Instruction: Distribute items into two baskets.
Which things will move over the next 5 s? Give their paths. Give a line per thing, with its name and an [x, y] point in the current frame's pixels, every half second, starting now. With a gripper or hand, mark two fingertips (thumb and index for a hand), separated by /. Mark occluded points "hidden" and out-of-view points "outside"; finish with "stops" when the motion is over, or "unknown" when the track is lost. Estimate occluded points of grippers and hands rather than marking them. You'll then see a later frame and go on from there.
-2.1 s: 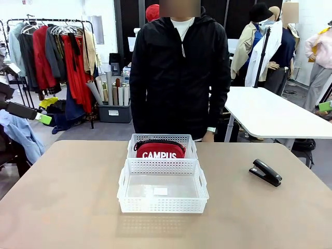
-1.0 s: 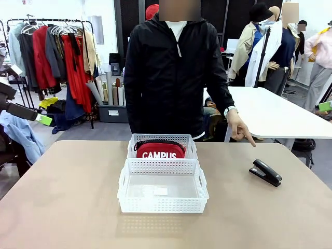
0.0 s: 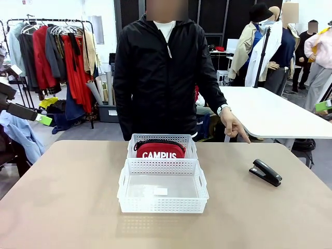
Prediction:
robot's right gripper: [327, 111]/[315, 108] [302, 117]/[293, 117] [292, 128]/[286, 132] [291, 136]/[286, 144] [278, 147]/[275, 158] [273, 155]/[270, 166] [272, 163]/[270, 174] [270, 169]/[267, 179] [268, 170]/[264, 181] [267, 172]/[264, 181] [266, 176]/[264, 180]

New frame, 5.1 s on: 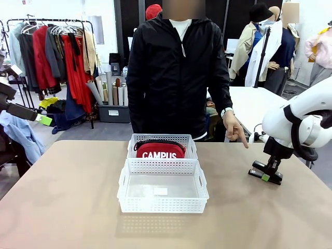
black stapler: [266, 173] [269, 159] [272, 145] [277, 136] [283, 128] [288, 120] [289, 119] [289, 119] [289, 119] [286, 119] [271, 121]
hand on the right: [229, 137]/[247, 148] [216, 140]/[227, 149] [202, 143]/[208, 150] [202, 144]/[207, 150] [206, 145]/[210, 151] [209, 146]/[213, 152] [204, 145]/[208, 151] [196, 144]/[200, 150] [192, 143]/[197, 149] stops
robot's right gripper: [266, 176]/[264, 180] [266, 176]/[264, 180] [269, 154]/[266, 157] [286, 129]/[280, 131] [290, 124]/[283, 126] [290, 125]/[283, 127] [290, 125]/[283, 127] [290, 125]/[283, 127] [290, 125]/[283, 127] [290, 125]/[283, 127] [273, 125]/[266, 128]

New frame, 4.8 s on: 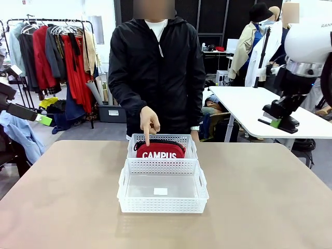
black stapler: [280, 119] [258, 125] [239, 131] [220, 137] [201, 147] [182, 158] [167, 168] [169, 178] [169, 184] [169, 188] [169, 189]
hand on the left: [156, 131]/[148, 146] [158, 132]/[150, 147] [160, 132]/[152, 147] [161, 132]/[153, 147] [161, 133]/[153, 148] [161, 133]/[153, 148] [160, 133]/[153, 149] [161, 130]/[153, 143] [157, 128]/[152, 133] outside outside
robot's right gripper: [282, 124]/[275, 127] [258, 129]/[253, 132] [242, 132]/[239, 137] [218, 141]/[217, 146] [191, 143]/[191, 149] [172, 157]/[172, 162] [165, 170]/[166, 176] [168, 179]/[169, 186] [168, 186]/[169, 193] [168, 188]/[169, 195] [167, 183]/[170, 196]

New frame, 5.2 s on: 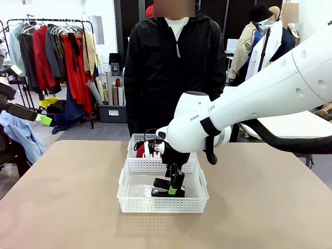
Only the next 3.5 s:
robot's right gripper: [167, 178]/[170, 194] [169, 171]/[172, 187] [169, 172]/[172, 188] [169, 172]/[172, 188] [172, 166]/[174, 182] [217, 136]/[212, 149] [276, 130]/[267, 135] [296, 131]/[290, 133]

